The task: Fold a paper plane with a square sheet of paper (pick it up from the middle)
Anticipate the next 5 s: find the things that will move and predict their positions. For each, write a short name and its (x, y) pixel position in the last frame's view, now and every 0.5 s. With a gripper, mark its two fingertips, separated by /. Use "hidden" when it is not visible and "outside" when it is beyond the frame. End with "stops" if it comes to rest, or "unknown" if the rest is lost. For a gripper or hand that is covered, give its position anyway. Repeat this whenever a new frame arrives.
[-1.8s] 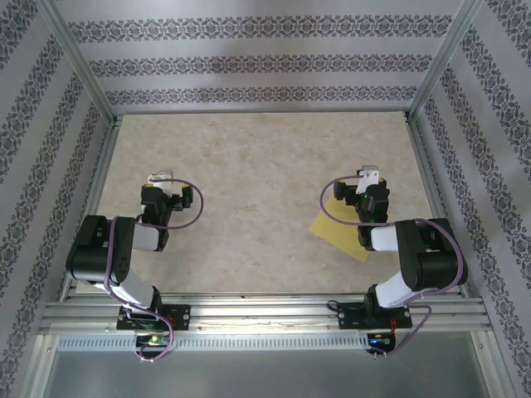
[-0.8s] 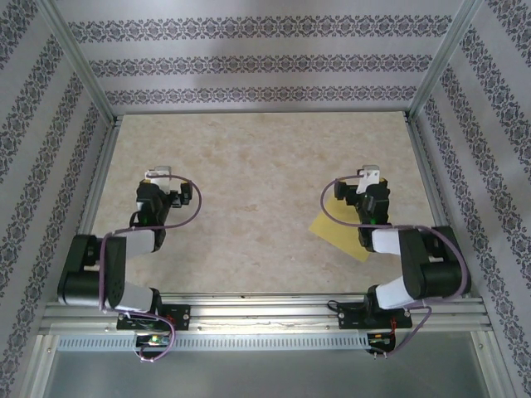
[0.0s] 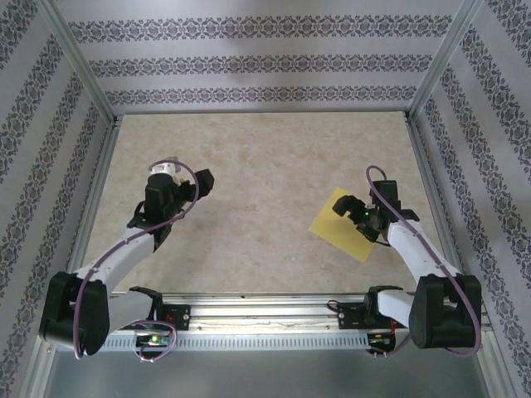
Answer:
yellow paper sheet: (350, 224) (350, 224) (296, 208) (269, 216) (266, 216) (263, 216) stops
robot's left gripper: (184, 180)/(208, 173) (189, 179)/(208, 168) (191, 189)/(212, 181) (190, 186)/(213, 180) (190, 188)/(213, 182) (190, 192)/(214, 185) (218, 191)/(240, 188) (248, 207)/(272, 209) (244, 213)/(270, 214) (246, 217)/(271, 218) (248, 219)/(271, 218)
robot's right gripper: (338, 209)/(359, 228) (323, 220)/(345, 236) (273, 222)/(299, 223) (271, 200)/(295, 205) (260, 210)/(284, 215) (256, 206)/(278, 219) (285, 185)/(303, 203) (311, 194)/(330, 213) (310, 197)/(328, 216) (307, 199)/(325, 218) (300, 200)/(318, 218)

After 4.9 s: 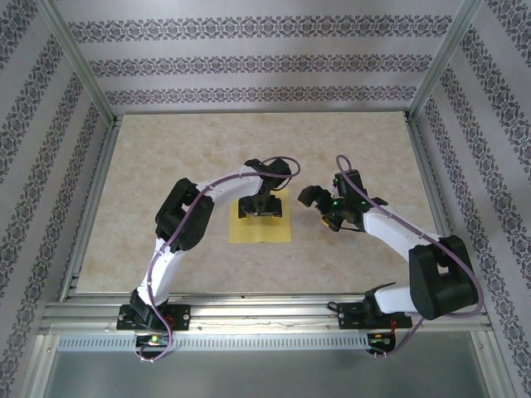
yellow paper sheet: (260, 216) (267, 211) (275, 207) (281, 205) (281, 207) (273, 211) (269, 211) stops
robot's left gripper: (247, 219)/(271, 218) (250, 218)/(269, 218) (260, 213)/(268, 214) (278, 197)/(286, 194) (272, 207)/(280, 203) (258, 215)/(270, 211) (253, 212)/(266, 210) (250, 215)/(263, 212) stops
robot's right gripper: (301, 201)/(319, 218) (299, 200)/(317, 218) (304, 194)/(323, 211) (325, 192)/(342, 211) (306, 196)/(321, 210) (300, 198)/(313, 209) (293, 202)/(303, 211) (291, 203)/(300, 211) (290, 204)/(299, 212) (291, 210)/(294, 212) (291, 211)/(293, 213)

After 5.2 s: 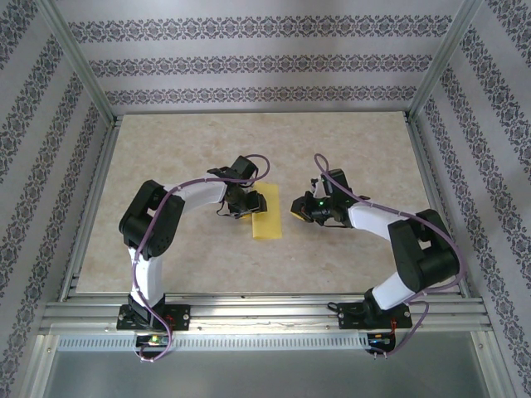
robot's left gripper: (249, 216)/(262, 212) (249, 216)/(262, 212) (249, 216)/(262, 213) (249, 215)/(262, 212) (250, 199)/(256, 197) (256, 200)/(260, 198) (261, 198)/(261, 198) (262, 207)/(262, 207) (257, 215)/(258, 215) (259, 218)/(260, 217) (256, 226)/(257, 226)
robot's right gripper: (290, 211)/(291, 212) (280, 211)/(280, 211) (271, 210)/(271, 210) (272, 215)/(272, 215) stops

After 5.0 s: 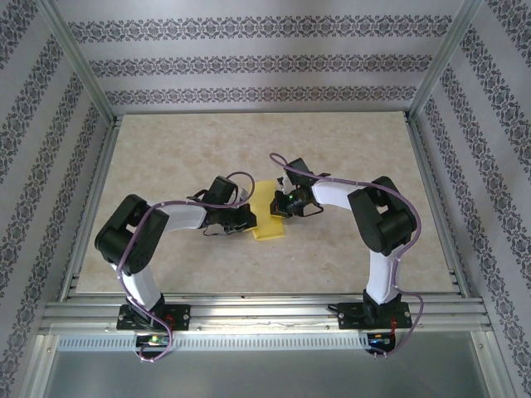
robot's left gripper: (256, 226)/(257, 226) (258, 235)/(259, 235) (259, 233)/(259, 233) (255, 242)/(256, 242) (259, 199)/(260, 199) (258, 204)/(259, 204) (255, 193)/(257, 192) (252, 195)/(254, 194) (250, 192)/(252, 191) (245, 185)/(247, 184) (241, 182)/(243, 181)

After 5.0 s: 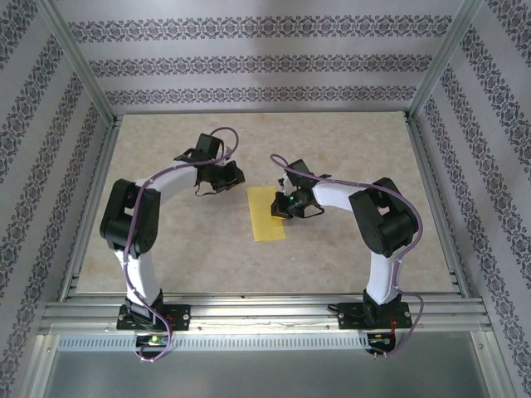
robot's left gripper: (242, 183)/(244, 182) (255, 224)/(257, 224) (252, 228)/(255, 227) (259, 238)/(261, 237) (258, 233)/(261, 232) (264, 190)/(266, 189) (256, 203)/(259, 202) (257, 203)/(259, 202) (263, 199)/(266, 198) (264, 192)/(270, 190) (263, 212)/(272, 216)
robot's right gripper: (273, 216)/(273, 216) (273, 216)/(274, 216) (274, 216)/(274, 216) (274, 216)/(274, 216) (274, 216)/(274, 216) (274, 217)/(274, 217) (281, 223)/(287, 226) (279, 230)/(286, 235) (272, 216)/(278, 223) (274, 211)/(279, 217) (274, 209)/(277, 213)

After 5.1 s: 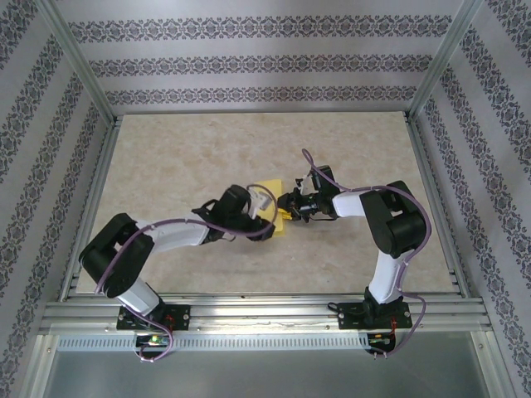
robot's left gripper: (264, 223)/(273, 229) (273, 229)/(282, 245) (277, 222)/(283, 233) (278, 226)/(278, 227) (276, 223)/(277, 224) (276, 221)/(277, 221) (277, 220)/(277, 220) (273, 218)/(274, 219) (270, 221)/(271, 222) (267, 223)/(268, 223) (266, 225)/(266, 225)
robot's right gripper: (274, 208)/(277, 212) (274, 208)/(277, 212) (274, 208)/(277, 212) (274, 208)/(277, 212) (283, 202)/(288, 208) (289, 214)/(291, 216) (279, 224)/(280, 224) (277, 221)/(277, 221) (278, 225)/(278, 225) (274, 225)/(274, 225) (273, 226)/(273, 226)

